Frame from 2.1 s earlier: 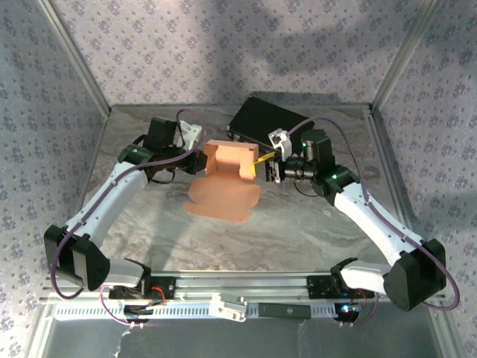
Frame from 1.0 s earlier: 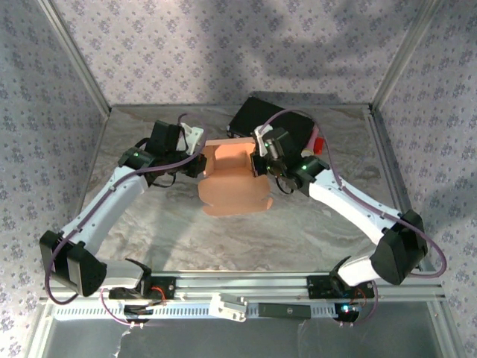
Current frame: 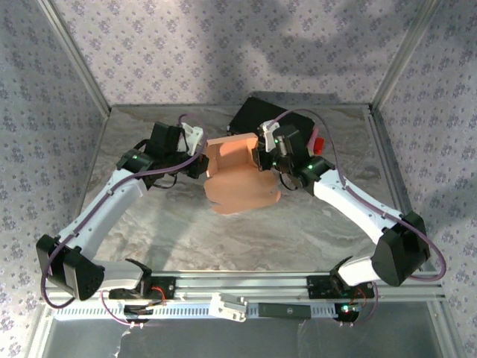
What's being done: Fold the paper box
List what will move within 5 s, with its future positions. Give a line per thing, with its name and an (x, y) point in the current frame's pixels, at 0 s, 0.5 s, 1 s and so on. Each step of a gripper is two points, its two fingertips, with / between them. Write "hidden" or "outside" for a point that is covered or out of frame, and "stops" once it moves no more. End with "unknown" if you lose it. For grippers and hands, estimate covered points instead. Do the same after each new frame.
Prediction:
robot's right gripper: (254, 151)/(257, 150) (254, 154)/(261, 151) (259, 149)/(260, 149) (260, 149)/(261, 149) (258, 150)/(260, 150) (254, 158)/(265, 157) (259, 153)/(260, 153) (259, 157)/(260, 157) (259, 162)/(260, 162) stops

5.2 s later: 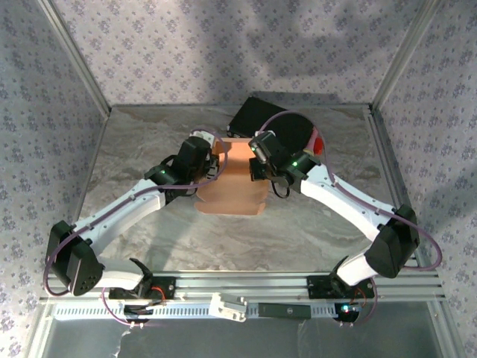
orange paper box: (233, 176) (231, 177) (230, 177) (230, 178) (230, 179) (229, 179) (227, 179) (230, 176) (235, 172) (238, 168) (238, 163)
robot's left gripper: (211, 158)/(215, 158) (210, 158)/(211, 158) (206, 157)/(209, 157) (203, 160)/(215, 162) (195, 158)/(213, 161) (196, 150)/(213, 153) (200, 153)/(206, 154) (204, 150)/(206, 151) (196, 151)/(215, 154) (183, 172)/(197, 166) (207, 192)/(221, 183)
robot's right gripper: (258, 165)/(259, 165) (255, 167)/(256, 166) (253, 165)/(254, 165) (254, 166)/(255, 166) (251, 166)/(252, 166) (252, 167)/(253, 167) (252, 168)/(253, 168) (251, 169)/(252, 169) (254, 168)/(255, 168) (263, 169)/(264, 169) (260, 174)/(260, 175)

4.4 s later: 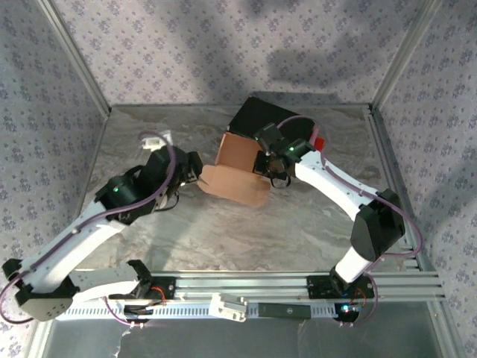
orange paper box: (238, 169) (238, 164) (236, 165) (235, 168) (233, 171) (217, 176) (240, 191) (225, 198) (223, 198) (220, 197) (218, 196)
robot's left gripper: (182, 162)/(196, 157) (206, 193)/(221, 183) (216, 186)/(227, 178) (221, 180)/(221, 180) (215, 181)/(215, 181) (199, 172)/(199, 172) (220, 175)/(220, 175) (224, 173)/(224, 173) (223, 177)/(223, 177) (217, 163)/(222, 177) (176, 172)/(193, 187)
robot's right gripper: (262, 170)/(263, 170) (260, 173)/(261, 174) (258, 174)/(259, 175) (259, 178)/(260, 179) (255, 171)/(265, 181) (260, 162)/(272, 174) (271, 162)/(283, 169) (271, 169)/(284, 168) (253, 183)/(263, 174) (248, 185)/(257, 174) (244, 177)/(253, 166)

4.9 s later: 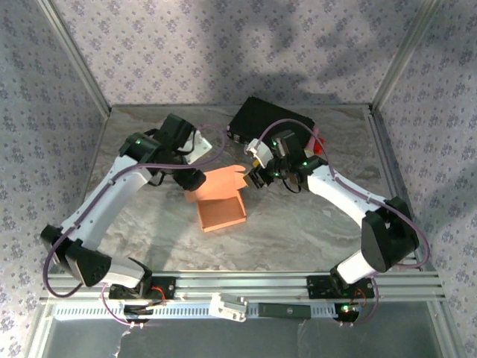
orange paper box: (218, 196) (219, 196) (219, 196) (219, 196) (219, 195) (218, 192) (217, 187) (216, 184) (215, 182) stops
robot's left gripper: (182, 162)/(198, 180) (177, 185)/(190, 196) (181, 190)/(190, 197) (184, 189)/(191, 194) (184, 191)/(190, 195) (187, 191)/(189, 192) (189, 188)/(190, 188) (193, 177)/(193, 177) (193, 164)/(193, 164) (193, 172)/(193, 172) (190, 178)/(191, 178)
robot's right gripper: (244, 178)/(254, 166) (242, 174)/(249, 164) (239, 176)/(244, 169) (238, 177)/(242, 171) (239, 177)/(241, 174) (238, 177)/(238, 176) (236, 173)/(236, 173) (235, 163)/(235, 163) (232, 160)/(233, 160) (230, 164)/(230, 164) (227, 168)/(227, 168)

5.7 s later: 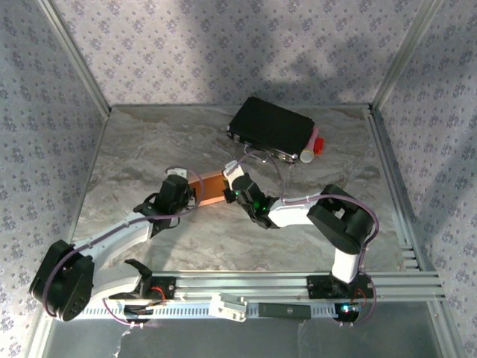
orange paper box: (209, 188) (207, 188) (209, 190) (216, 192) (225, 191) (229, 186) (227, 186) stops
robot's left gripper: (191, 191)/(191, 191) (188, 197)/(188, 197) (190, 200)/(190, 200) (195, 198)/(196, 198) (201, 195)/(202, 195) (201, 196)/(207, 196) (196, 194)/(213, 193) (185, 190)/(202, 187) (179, 195)/(195, 191) stops
robot's right gripper: (226, 177)/(227, 177) (224, 184)/(225, 184) (217, 196)/(230, 187) (218, 200)/(235, 194) (229, 198)/(247, 199) (235, 196)/(252, 202) (252, 187)/(267, 197) (231, 179)/(236, 190) (230, 178)/(232, 183) (231, 186)/(232, 186) (234, 194)/(235, 194)

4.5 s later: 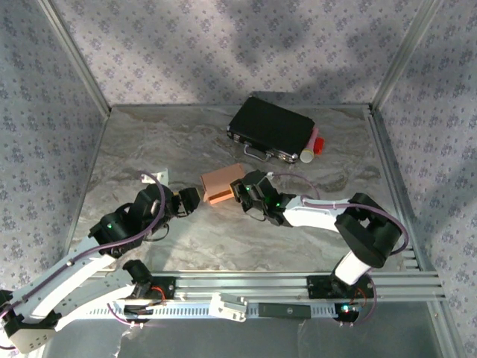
orange paper box: (224, 184) (225, 185) (226, 186) (227, 186) (227, 186) (227, 186) (226, 186) (227, 184) (228, 182) (241, 187) (244, 190)
robot's left gripper: (179, 195)/(195, 192) (181, 197)/(197, 194) (183, 199)/(199, 196) (179, 196)/(195, 192) (197, 188)/(206, 184) (202, 193)/(208, 189) (200, 193)/(204, 190) (200, 193)/(204, 190) (194, 182)/(205, 180) (224, 188)/(234, 205) (230, 191)/(235, 209)
robot's right gripper: (231, 186)/(232, 186) (234, 194)/(235, 194) (234, 195)/(234, 197) (257, 172)/(268, 185) (252, 166)/(266, 171) (247, 174)/(259, 180) (241, 174)/(251, 181) (234, 175)/(239, 181) (236, 174)/(240, 181) (251, 177)/(255, 187) (254, 182)/(258, 192)

